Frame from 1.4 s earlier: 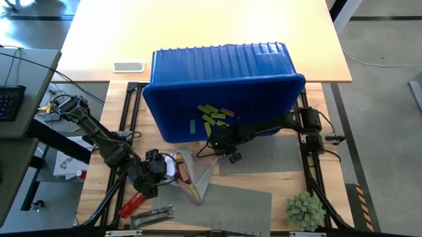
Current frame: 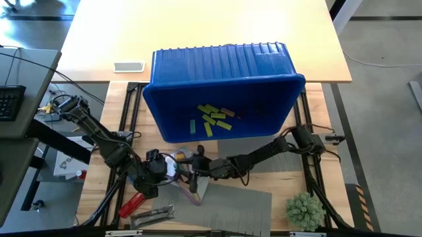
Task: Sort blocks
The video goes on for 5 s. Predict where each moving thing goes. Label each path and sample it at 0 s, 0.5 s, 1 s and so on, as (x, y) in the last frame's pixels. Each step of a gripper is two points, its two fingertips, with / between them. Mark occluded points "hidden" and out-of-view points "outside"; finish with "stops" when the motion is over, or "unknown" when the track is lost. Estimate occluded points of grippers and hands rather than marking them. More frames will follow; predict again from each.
yellow block: hidden hidden hidden (193, 190) (190, 186) (190, 184) (189, 181) (190, 176) stops
robot's right gripper: (175, 169)/(177, 163) (180, 185)/(179, 173) (206, 209)/(202, 199) (216, 215)/(210, 207) (211, 214)/(206, 205) (210, 216)/(205, 207) (200, 203)/(197, 193) (194, 195)/(193, 185) (194, 187)/(194, 177) (207, 156)/(209, 145) (205, 135)/(211, 129)

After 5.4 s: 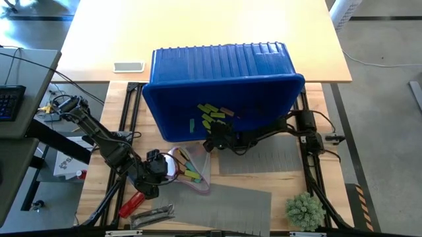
yellow block: (207, 126) (201, 145) (195, 163) (192, 174) stops
yellow block: (224, 124) (224, 124) (224, 123) (224, 122) (224, 122) (224, 122) (221, 124) (217, 126) (214, 127) (193, 156) (185, 165)
robot's right gripper: (206, 133)/(213, 128) (208, 129)/(210, 127) (195, 170)/(195, 166) (195, 175)/(196, 172) (190, 179)/(192, 167) (217, 137)/(223, 127) (226, 127)/(231, 119) (221, 128)/(225, 120) (221, 127)/(223, 125) (197, 158)/(198, 154) (185, 169)/(188, 165)

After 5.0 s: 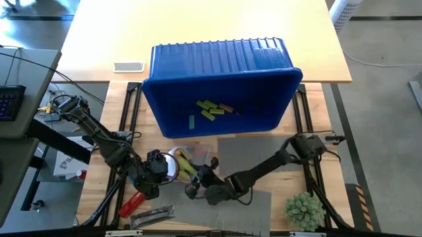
yellow block: (208, 115) (208, 115) (208, 115) (208, 115) (207, 115) (206, 116) (203, 128) (196, 165) (185, 160) (190, 164) (187, 167)
yellow block: (185, 165) (184, 154) (186, 159) (187, 163) (187, 163) (187, 163) (187, 163) (187, 163) (187, 155) stops
robot's right gripper: (185, 169)/(188, 165) (178, 167)/(184, 158) (202, 145)/(209, 135) (206, 120)/(212, 114) (208, 120)/(213, 113) (207, 120)/(212, 115) (201, 122)/(203, 119) (200, 165)/(202, 161) (187, 166)/(189, 163) (186, 168)/(194, 156) (210, 137)/(217, 126)

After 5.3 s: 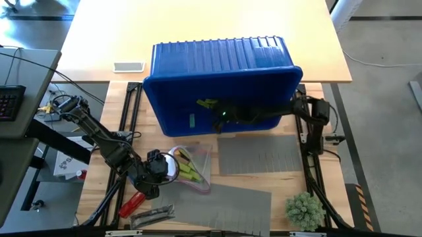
yellow block: (203, 104) (202, 104) (200, 105) (197, 107) stops
yellow block: (212, 101) (211, 101) (207, 102) (203, 103) stops
yellow block: (217, 108) (216, 108) (211, 110) (202, 116) stops
orange block: hidden (225, 106) (221, 107) (213, 115) (202, 148) (190, 170) (185, 166) (183, 160) stops
robot's right gripper: (208, 122)/(214, 112) (222, 112)/(229, 105) (220, 114)/(224, 108) (217, 120)/(218, 118) (206, 145)/(207, 142) (194, 181)/(195, 177) (183, 169)/(187, 160) (221, 137)/(229, 129) (232, 112)/(242, 112) (230, 109)/(239, 110) (225, 114)/(228, 113)

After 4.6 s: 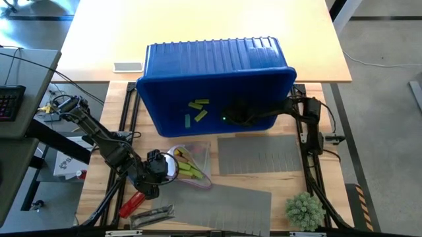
purple block: hidden hidden hidden (189, 174) (185, 160) stops
robot's right gripper: (231, 110)/(238, 110) (220, 118)/(223, 116) (197, 166)/(199, 162) (189, 177)/(191, 173) (182, 171)/(187, 163) (200, 149)/(207, 140) (224, 125)/(230, 117) (238, 114)/(245, 109) (251, 111)/(257, 106) (245, 112)/(252, 108) (249, 109)/(253, 109)

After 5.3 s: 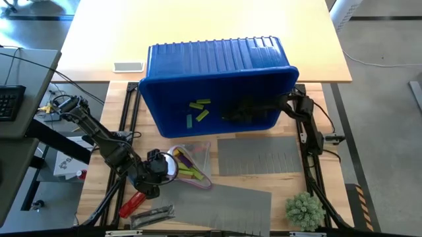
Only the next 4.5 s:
blue plastic bin: (218, 86) (217, 87) (217, 88) (219, 88) (220, 88) (216, 89) (207, 89) (207, 90) (215, 90) (218, 89)
yellow block: (202, 115) (202, 115) (201, 117) (203, 117) (203, 117) (201, 116) (196, 116) (194, 115) (198, 115) (200, 115)
robot's right gripper: (253, 105)/(253, 105) (256, 104)/(256, 104) (245, 109)/(245, 109) (257, 110)/(257, 110) (247, 116)/(247, 116) (250, 113)/(252, 113) (252, 113)/(256, 114) (240, 114)/(244, 114) (248, 110)/(253, 111) (253, 104)/(255, 105)

